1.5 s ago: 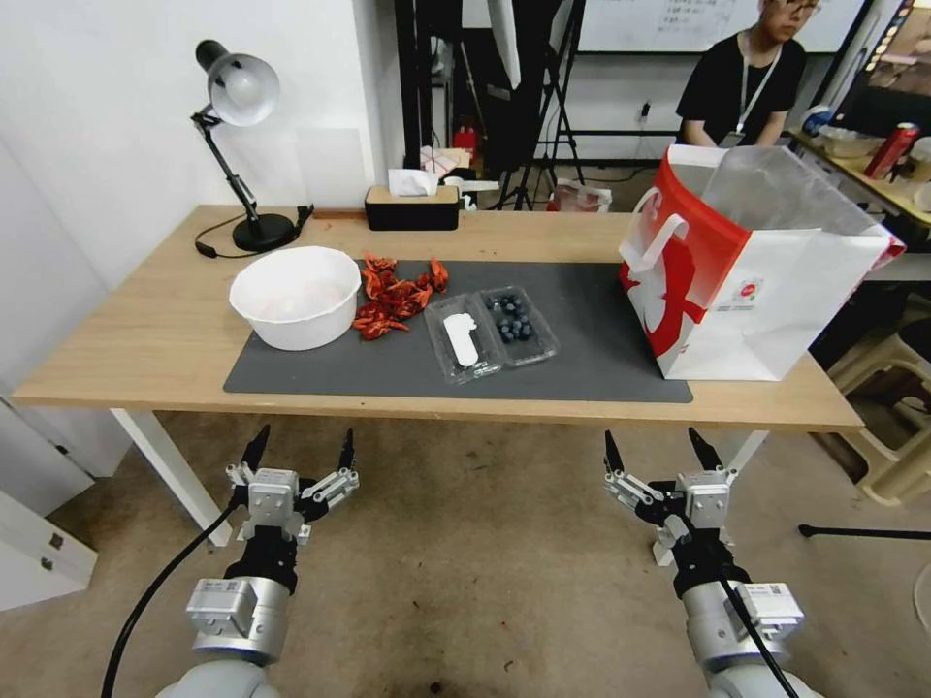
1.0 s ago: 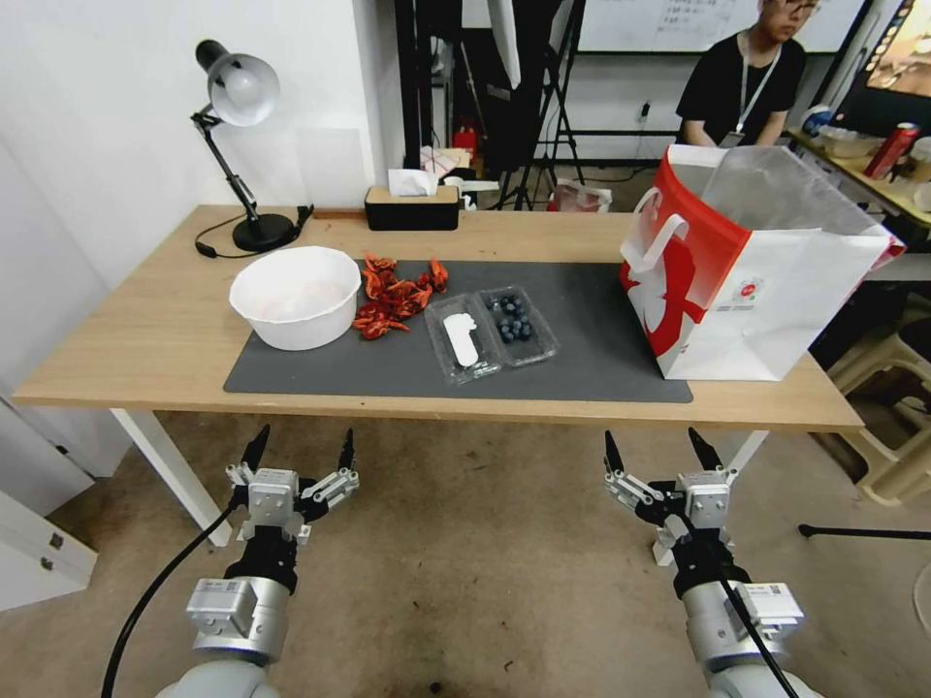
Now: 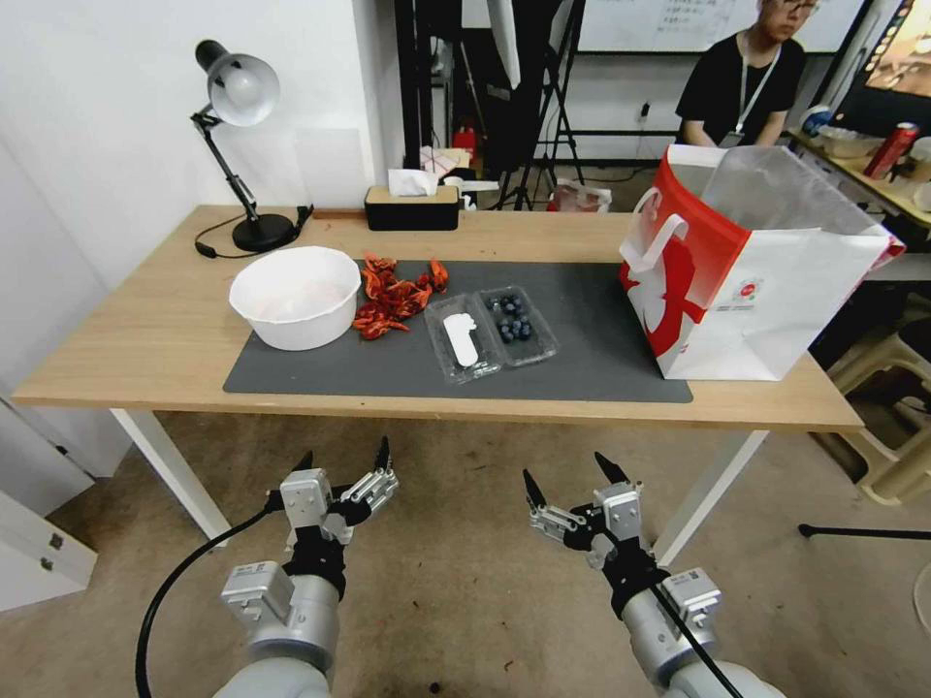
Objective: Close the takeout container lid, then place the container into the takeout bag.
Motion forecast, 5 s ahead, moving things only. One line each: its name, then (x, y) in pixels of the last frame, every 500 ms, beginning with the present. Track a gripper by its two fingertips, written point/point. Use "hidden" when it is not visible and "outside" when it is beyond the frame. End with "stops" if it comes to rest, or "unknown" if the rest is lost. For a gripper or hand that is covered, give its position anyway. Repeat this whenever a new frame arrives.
robot's right gripper: (594, 455)/(526, 473) (599, 449)/(530, 466) (601, 418)/(538, 422) (610, 363)/(554, 361) (609, 307)/(550, 317) (605, 301)/(547, 317) (593, 313)/(539, 330) (594, 318)/(540, 334) (599, 320)/(544, 335) (605, 322)/(549, 336) (612, 328)/(556, 341)

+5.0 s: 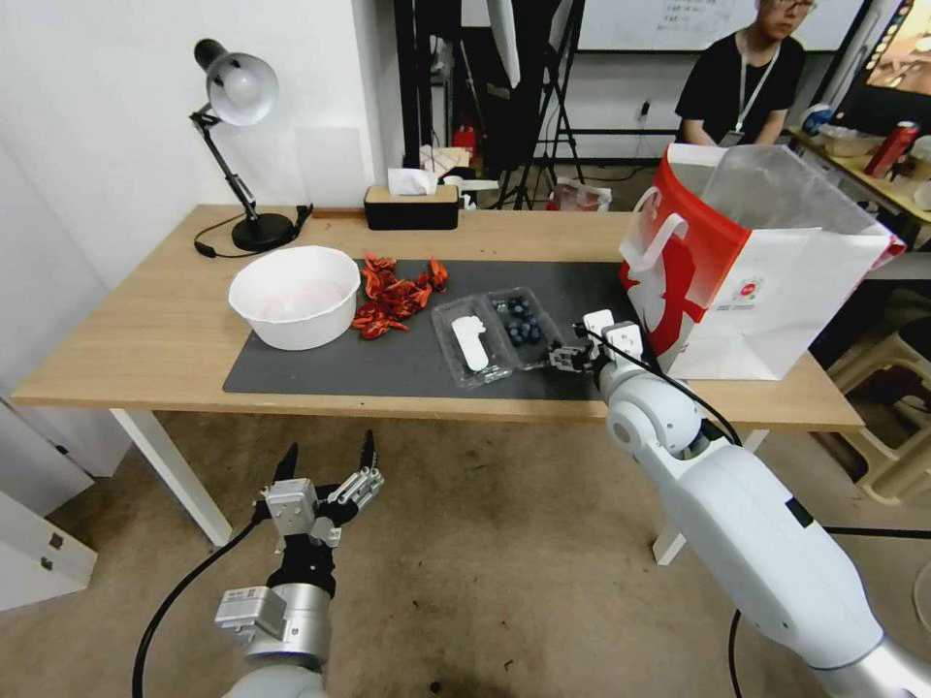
robot's left gripper: (300, 446)/(370, 433) (301, 445)/(372, 433) (300, 445)/(371, 433) (299, 442)/(371, 430) (306, 441)/(376, 430) (318, 442)/(387, 434) (329, 425)/(386, 405) (407, 378)/(436, 347) (481, 373)/(510, 333) (507, 369)/(538, 325) (516, 376)/(547, 331)
robot's right gripper: (612, 328)/(556, 341) (614, 338)/(556, 350) (615, 336)/(557, 346) (617, 316)/(555, 323) (669, 351)/(602, 358) (675, 396)/(610, 403) (654, 397)/(590, 406) (663, 412)/(597, 423) (676, 436)/(608, 446) (685, 437)/(616, 445) (687, 438)/(618, 446)

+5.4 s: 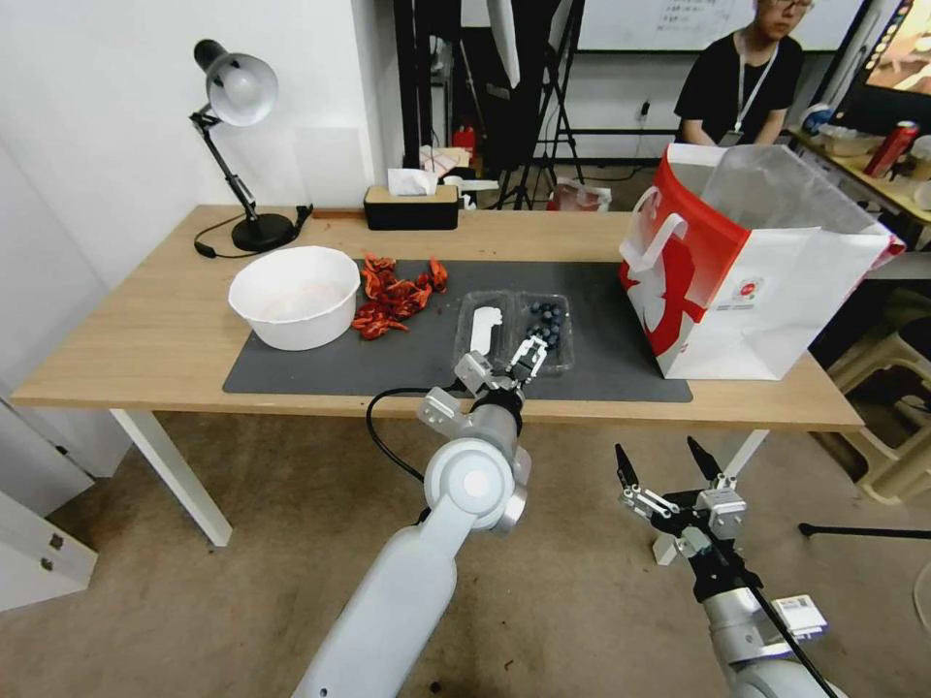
clear plastic blueberry container: (514, 332) (514, 332) (514, 332) (514, 332) (514, 330) (514, 325) (518, 322) (523, 320) (532, 318) (541, 318) (544, 318)
robot's left gripper: (513, 377)/(543, 332) (504, 377)/(532, 333) (503, 373)/(530, 328) (500, 371)/(525, 326) (497, 366)/(519, 319) (494, 355)/(515, 309) (493, 347)/(515, 302) (490, 335)/(513, 294) (507, 326)/(532, 291) (518, 319)/(541, 292) (529, 322)/(554, 297)
robot's right gripper: (687, 439)/(618, 447) (684, 439)/(616, 447) (684, 441)/(615, 449) (679, 444)/(610, 453) (673, 447)/(604, 456) (668, 451)/(600, 459) (666, 452)/(598, 461) stops

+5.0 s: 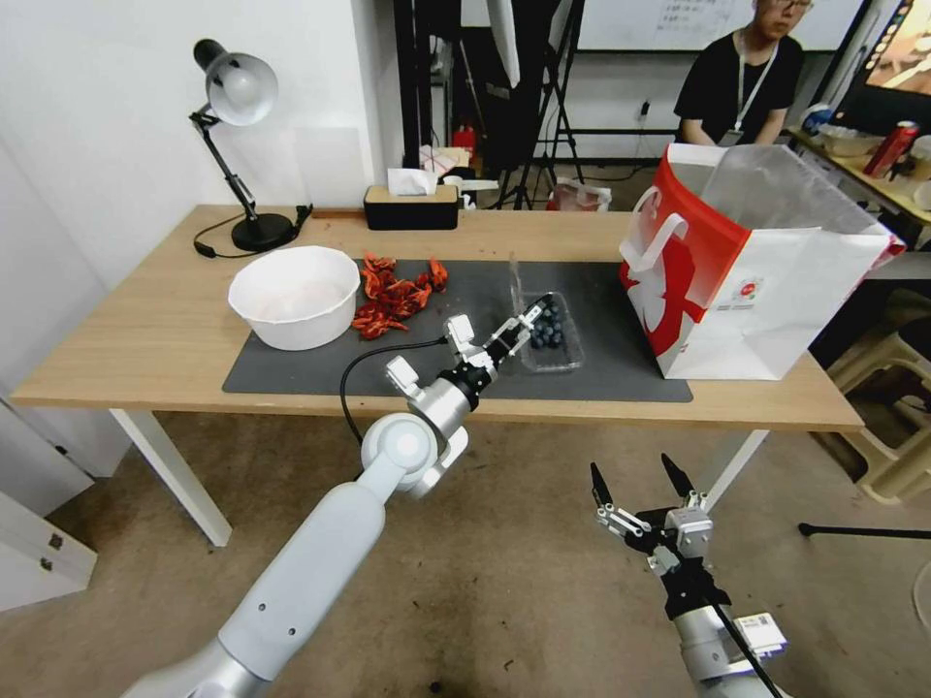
robot's left gripper: (529, 322)/(554, 297) (542, 313)/(569, 289) (562, 311)/(595, 293) (564, 319)/(601, 302) (561, 325)/(594, 309) (557, 335)/(570, 331) (559, 343)/(560, 343) (553, 340)/(553, 340) (550, 338)/(550, 338) stops
robot's right gripper: (661, 457)/(594, 466) (665, 457)/(597, 466) (667, 458)/(599, 467) (668, 459)/(600, 468) (665, 460)/(597, 469) (665, 456)/(596, 465) (673, 428)/(606, 436) (663, 365)/(618, 353) (629, 330)/(598, 300) (613, 332)/(578, 300) (595, 329)/(558, 299)

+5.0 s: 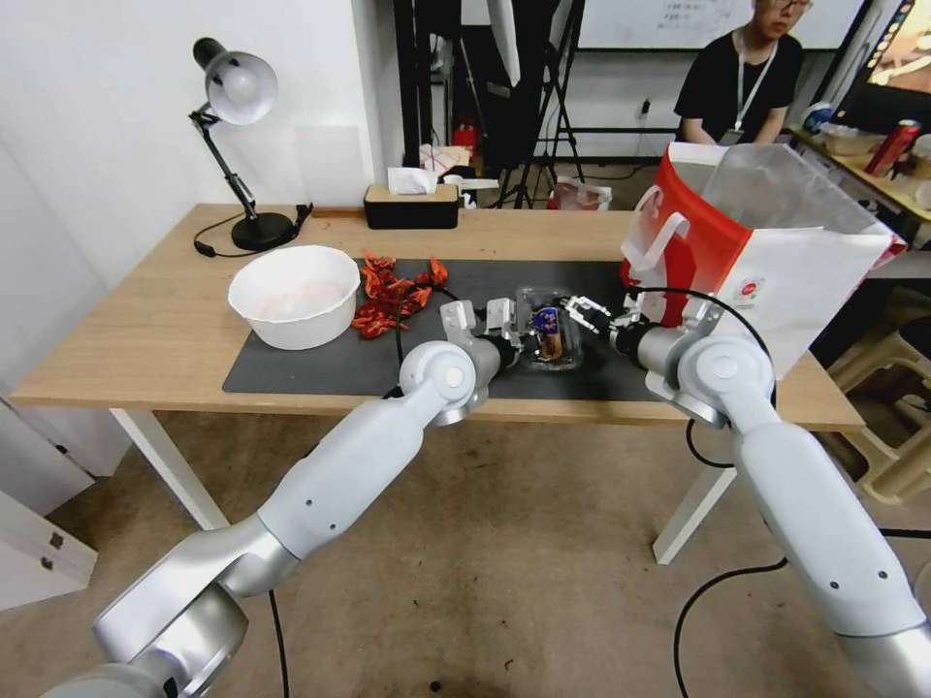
clear plastic blueberry container: (547, 329) (547, 329) (545, 329) (544, 329) (543, 329) (541, 329) (540, 330) (538, 331) (535, 330) (532, 328) (561, 299)
robot's left gripper: (548, 335)/(548, 335) (545, 336)/(545, 336) (545, 334)/(545, 334) (543, 332)/(543, 332) (542, 330)/(542, 330) (543, 328)/(543, 328) (539, 330)/(539, 330) (534, 330)/(535, 330) (510, 327)/(510, 327) (461, 350)/(462, 350) (414, 383)/(436, 379)
robot's right gripper: (595, 329)/(558, 299) (585, 328)/(545, 304) (584, 337)/(540, 318) (576, 339)/(534, 318) (566, 342)/(524, 322) (561, 345)/(522, 326) (553, 343)/(531, 332) (542, 338)/(538, 336) (544, 336)/(543, 336) (543, 336)/(543, 336) (537, 302)/(536, 302)

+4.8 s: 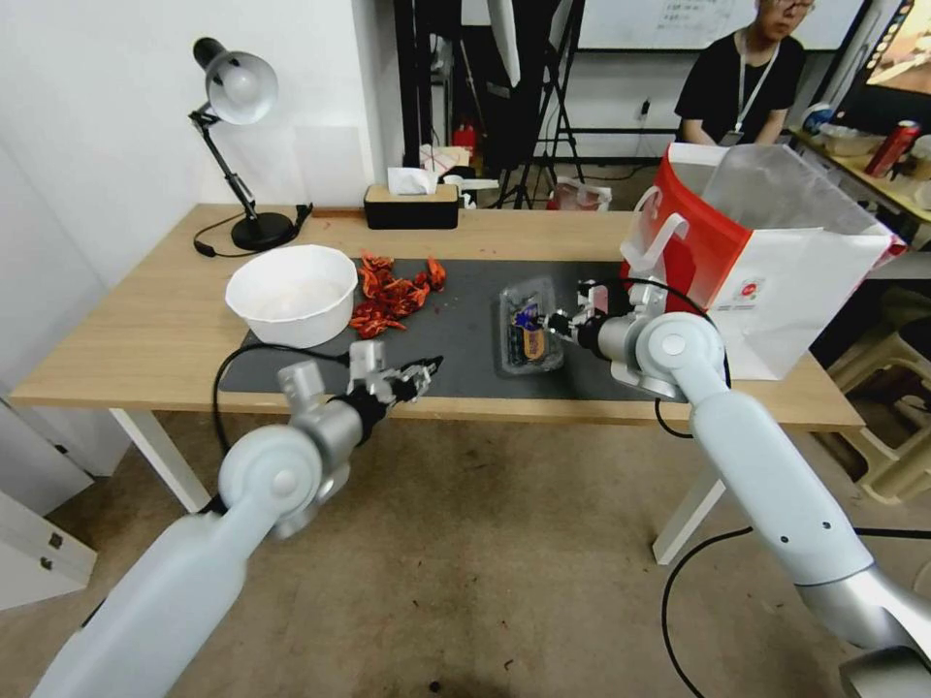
clear plastic blueberry container: (529, 327) (609, 257) (690, 187) (770, 116) (758, 161) (746, 204) hidden hidden hidden hidden hidden
robot's left gripper: (429, 363)/(442, 361) (379, 408)/(420, 399) (350, 419)/(403, 407) (350, 424)/(401, 410) (354, 430)/(405, 416) (352, 429)/(404, 415) (351, 423)/(402, 409) (328, 400)/(384, 393) (296, 402)/(358, 401) (281, 422)/(346, 420) (284, 437)/(349, 434)
robot's right gripper: (536, 321)/(536, 320) (542, 249)/(542, 249) (656, 84)/(656, 84) (791, 93)/(791, 93) (774, 166)/(774, 166) (788, 190)/(761, 171) (771, 158)/(716, 124) (723, 131)/(653, 134) (710, 244)/(639, 260) (715, 405)/(642, 409) (690, 420)/(621, 422)

